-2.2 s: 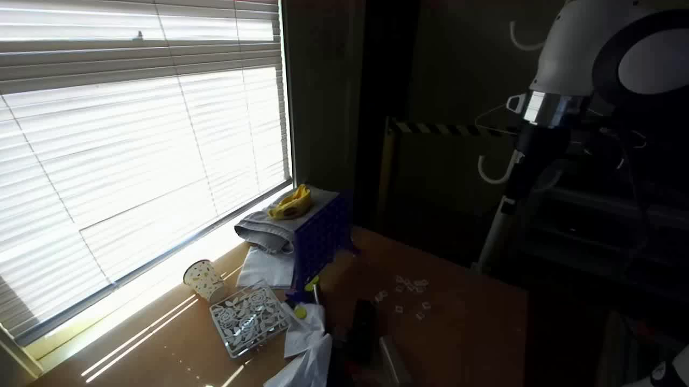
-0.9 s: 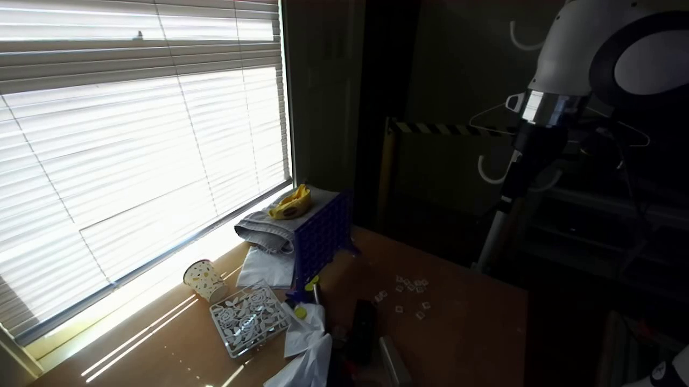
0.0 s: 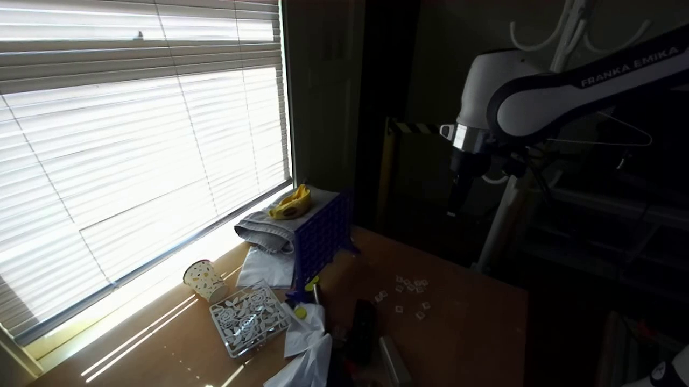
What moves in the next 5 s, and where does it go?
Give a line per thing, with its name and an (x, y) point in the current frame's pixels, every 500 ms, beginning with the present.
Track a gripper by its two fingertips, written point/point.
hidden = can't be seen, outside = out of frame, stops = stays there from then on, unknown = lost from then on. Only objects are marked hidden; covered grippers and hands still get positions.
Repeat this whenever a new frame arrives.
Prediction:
gripper: (458, 206)/(450, 222) (452, 210)/(444, 226) (438, 223)/(430, 239) (408, 240)/(402, 256) (392, 255)/(388, 265) (395, 273)/(394, 274) (399, 276)/(399, 276) stops

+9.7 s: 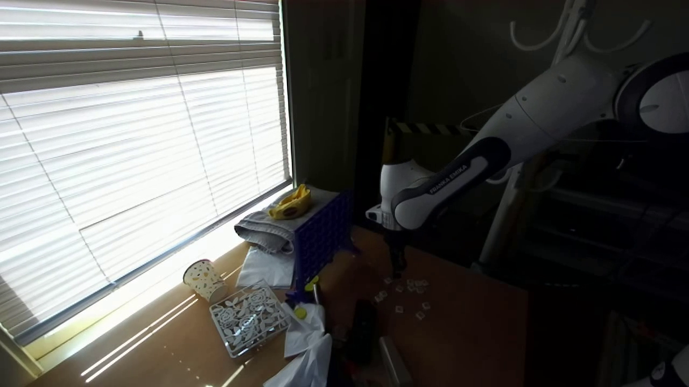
gripper: (397, 277)/(397, 278) (403, 278)/(403, 278) (411, 280)/(411, 280) (412, 279)/(412, 280) (410, 281)/(410, 281) (409, 282)/(409, 282) (405, 281)/(405, 281) (404, 281)/(404, 281) (397, 277)/(397, 277) (394, 271)/(394, 271) (401, 276)/(401, 276)

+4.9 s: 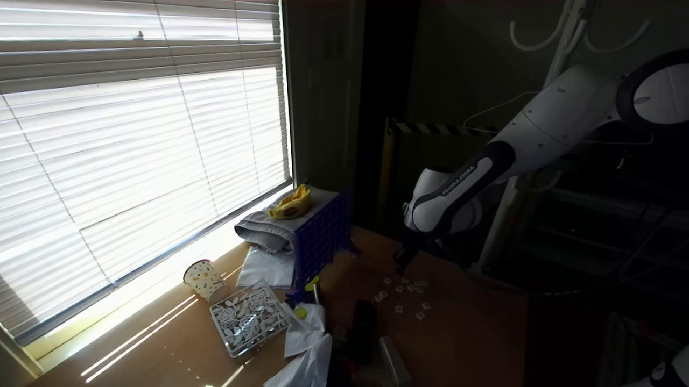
small white letter tile: (405, 282) (405, 282) (404, 280) (401, 278) (398, 276) (396, 276) (397, 276) (396, 275) (393, 275) stops

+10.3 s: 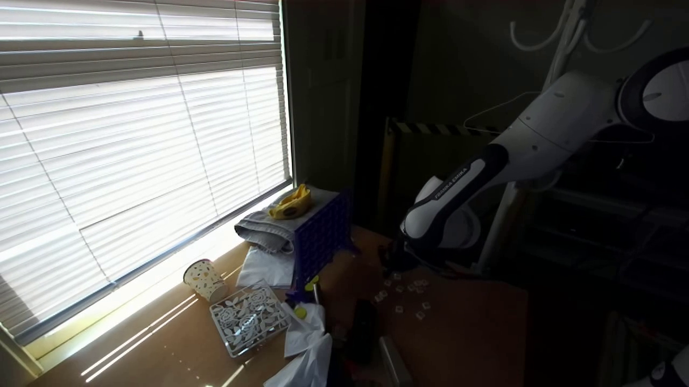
gripper: (385, 277)/(384, 277) (384, 281)/(384, 281) (383, 280)/(383, 280) (382, 281)/(381, 281) (383, 285)/(383, 285) (390, 285)/(390, 285) (398, 281)/(398, 282) stops

